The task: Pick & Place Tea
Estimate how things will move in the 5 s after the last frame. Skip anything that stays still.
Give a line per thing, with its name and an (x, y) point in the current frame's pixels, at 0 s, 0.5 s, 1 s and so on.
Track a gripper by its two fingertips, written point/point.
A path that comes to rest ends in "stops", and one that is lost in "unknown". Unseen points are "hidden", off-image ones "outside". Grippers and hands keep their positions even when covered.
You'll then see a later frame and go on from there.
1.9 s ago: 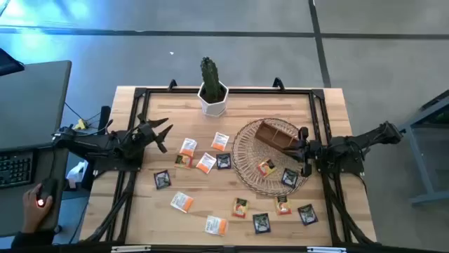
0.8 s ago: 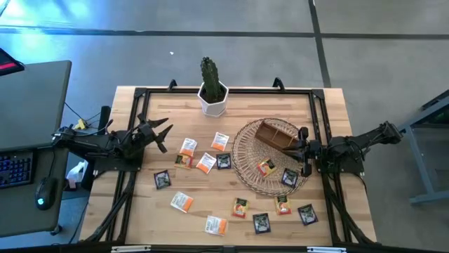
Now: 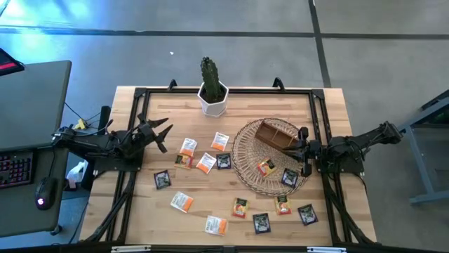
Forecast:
robot's left gripper: (169, 119)/(173, 125) (169, 119)/(173, 125) (169, 119)/(173, 125) (169, 119)/(173, 125) (169, 118)/(173, 124) (169, 119)/(173, 124) (169, 119)/(173, 125) (176, 132)/(178, 139) (178, 139)/(178, 146) (181, 138)/(181, 144) (181, 135)/(182, 142)
robot's right gripper: (283, 152)/(283, 150) (283, 152)/(283, 150) (283, 152)/(283, 150) (283, 152)/(283, 150) (283, 152)/(283, 150) (283, 152)/(283, 150) (283, 152)/(283, 150) (283, 152)/(283, 150) (285, 154)/(285, 152) (286, 137)/(287, 134) (289, 135)/(291, 128)

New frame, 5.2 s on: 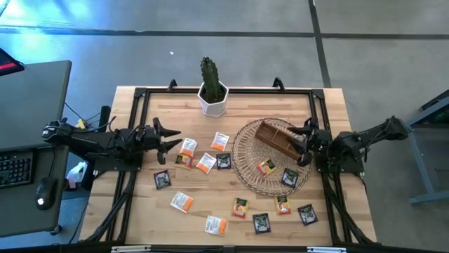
robot's left gripper: (181, 133)/(183, 140) (187, 131)/(190, 137) (194, 143)/(196, 149) (195, 142)/(197, 149) (195, 142)/(197, 148) (195, 141)/(197, 147) (195, 141)/(197, 147) (196, 145)/(198, 151) (207, 155)/(209, 160) (213, 158)/(216, 162) (215, 156)/(217, 159)
robot's right gripper: (285, 138)/(287, 129) (240, 146)/(242, 138) (224, 156)/(225, 148) (226, 157)/(227, 150) (227, 159)/(228, 152) (227, 158)/(227, 154) (227, 155)/(227, 155) (225, 154)/(226, 154) stops

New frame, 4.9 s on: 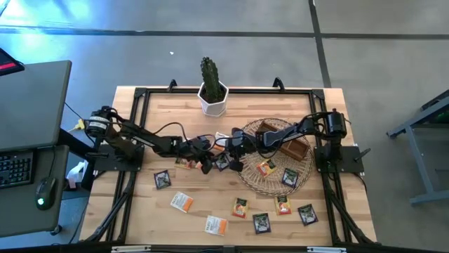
dark tea packet: (222, 162) (221, 162) (222, 162) (222, 161) (223, 161) (230, 153) hidden hidden hidden (267, 129) hidden
robot's right gripper: (223, 154)/(223, 153) (222, 154)/(222, 153) (222, 163)/(222, 156) (222, 161)/(223, 155) (223, 159)/(223, 159) (225, 153)/(226, 153) (244, 129)/(244, 129) (264, 128)/(264, 128) (266, 127)/(266, 127) (264, 126)/(266, 123) (248, 127)/(251, 122)

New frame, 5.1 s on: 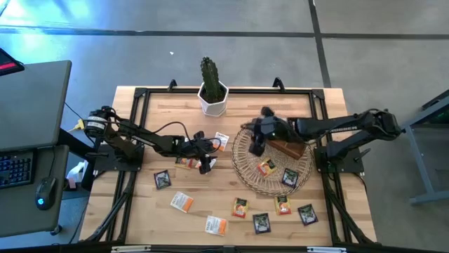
robot's left gripper: (216, 150)/(217, 157) (208, 138)/(210, 146) (182, 135)/(184, 143) (184, 144)/(186, 151) (191, 150)/(192, 157) (195, 154)/(196, 161) (194, 154)/(196, 161) (195, 152)/(196, 159) stops
robot's right gripper: (243, 134)/(245, 129) (222, 156)/(222, 151) (207, 148)/(208, 143) (205, 155)/(206, 150) (205, 157)/(206, 152) (205, 157)/(206, 153) (206, 158)/(206, 155) (209, 152)/(209, 152) (256, 132)/(256, 132) (282, 128)/(282, 128) (279, 127)/(279, 126)

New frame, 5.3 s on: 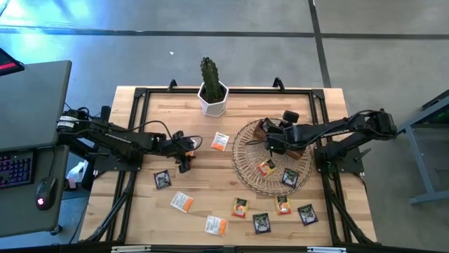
robot's right gripper: (278, 127)/(279, 125) (266, 124)/(269, 119) (228, 138)/(230, 131) (216, 136)/(218, 131) (216, 137)/(217, 132) (219, 137)/(219, 136) (223, 136)/(223, 136) (268, 126)/(268, 126) (280, 128)/(280, 128) (278, 128)/(278, 128) (279, 127)/(280, 124)

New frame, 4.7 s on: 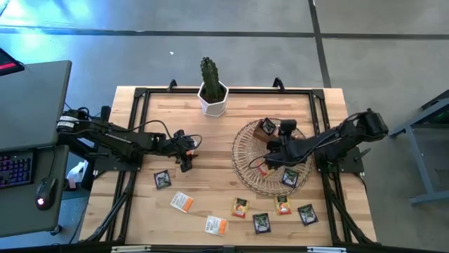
dark tea packet: (290, 178) (290, 178) (290, 178) (290, 178) (290, 178) hidden hidden hidden hidden hidden (262, 146)
robot's right gripper: (279, 127)/(279, 127) (279, 128)/(280, 125) (272, 136)/(272, 134) (275, 138)/(275, 138) (277, 132)/(277, 132) (263, 135)/(263, 135) (269, 173)/(271, 168) (292, 177)/(296, 170) (291, 177)/(295, 170) (284, 177)/(284, 176) (264, 127)/(264, 126)

